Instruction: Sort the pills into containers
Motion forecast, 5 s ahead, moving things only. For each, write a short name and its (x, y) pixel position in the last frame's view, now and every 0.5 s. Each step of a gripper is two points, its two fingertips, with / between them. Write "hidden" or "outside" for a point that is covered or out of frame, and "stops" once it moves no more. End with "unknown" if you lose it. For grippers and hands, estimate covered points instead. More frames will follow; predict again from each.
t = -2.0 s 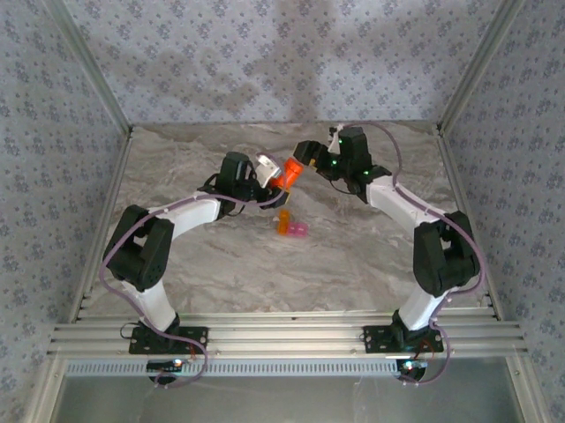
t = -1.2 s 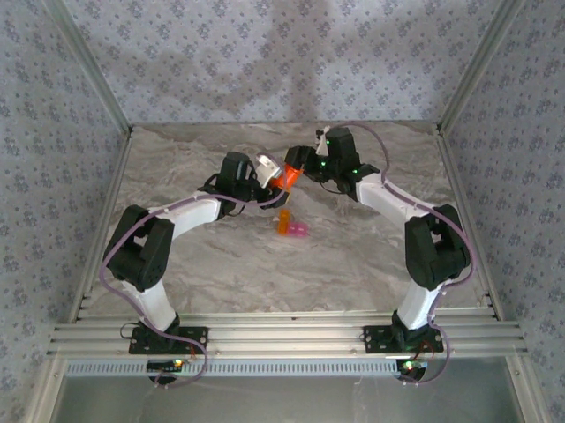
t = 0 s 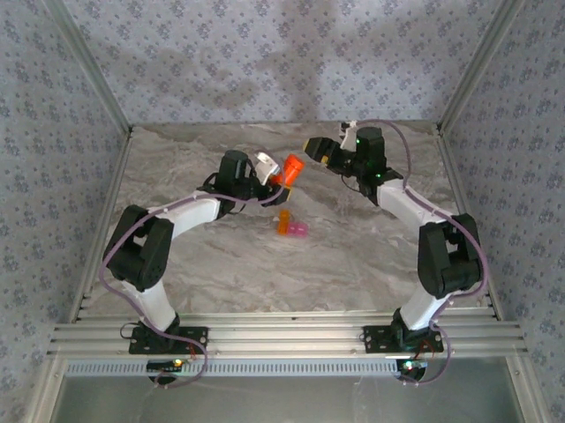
robot's right gripper: (304, 145)/(317, 154) (293, 150)/(308, 160) (290, 158)/(299, 164) (286, 156)/(293, 158) (298, 147)/(310, 153) (297, 152)/(309, 163) (291, 157)/(301, 166) (290, 158)/(297, 163) (287, 157)/(297, 159) (303, 152)/(316, 161) (295, 152)/(308, 162)

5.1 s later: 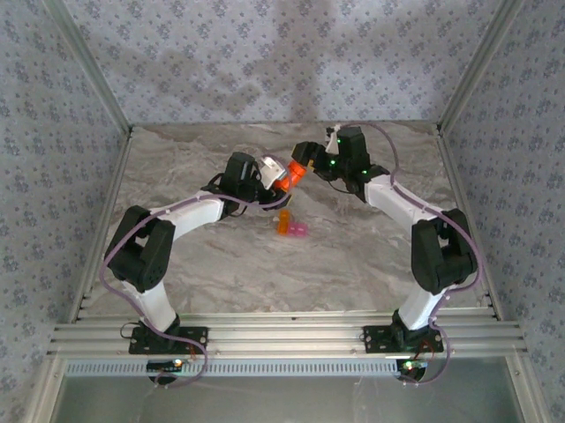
robot's right gripper: (293, 153)/(306, 163) (290, 160)/(300, 166) (289, 154)/(296, 157) (288, 155)/(295, 155) (295, 145)/(308, 149) (297, 149)/(311, 160) (290, 157)/(303, 167) (293, 160)/(301, 166) (297, 156)/(302, 157) (294, 157)/(303, 156) (305, 145)/(317, 155)

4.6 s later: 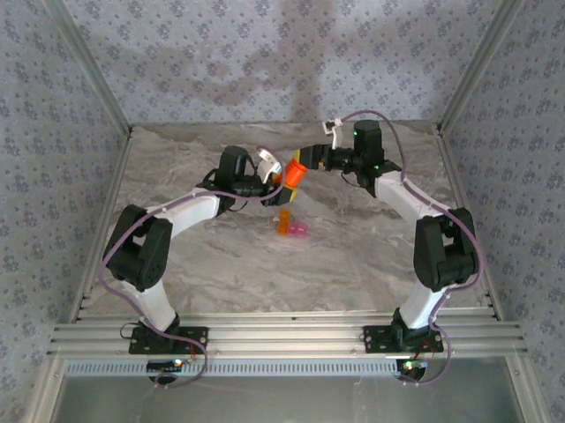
orange bottle cap: (298, 163) (298, 165) (297, 167) (296, 167) (295, 167) (295, 166) (296, 165) (296, 166) (297, 168) (299, 164) (312, 156)
robot's right gripper: (295, 154)/(306, 153) (303, 148)/(317, 158) (292, 156)/(306, 167) (291, 160)/(299, 167) (290, 158)/(296, 159) (292, 155)/(301, 156) (302, 152)/(315, 164) (293, 155)/(306, 167) (291, 159)/(298, 166) (292, 156)/(299, 159) (315, 144)/(321, 144)

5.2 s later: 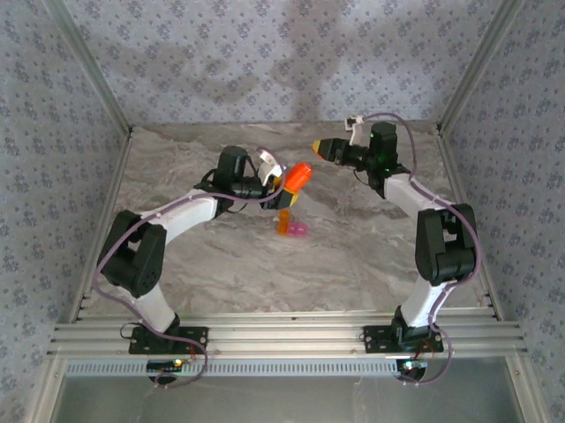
orange pill bottle: (295, 180) (287, 174) (283, 172) (282, 169) (279, 167) (265, 182) (257, 199) (260, 213) (264, 224) (268, 232) (271, 231)
orange bottle cap: (320, 152) (326, 184) (328, 204) (328, 206) (328, 206) (328, 206) (328, 206) hidden hidden hidden hidden
robot's left gripper: (292, 186)/(297, 196) (281, 181)/(289, 190) (278, 178)/(286, 187) (276, 176)/(285, 185) (273, 175)/(283, 184) (259, 182)/(270, 191) (248, 207)/(259, 216) (251, 219)/(262, 227) (254, 233)/(265, 241) (257, 244)/(268, 252) (259, 241)/(270, 248)
robot's right gripper: (315, 144)/(322, 145) (321, 179)/(331, 182) (326, 196)/(338, 198) (321, 197)/(340, 201) (316, 193)/(334, 196) (311, 194)/(328, 195) (304, 203)/(321, 203) (299, 206)/(316, 206) (302, 215)/(318, 214) (301, 221)/(316, 220) (301, 224)/(316, 223)

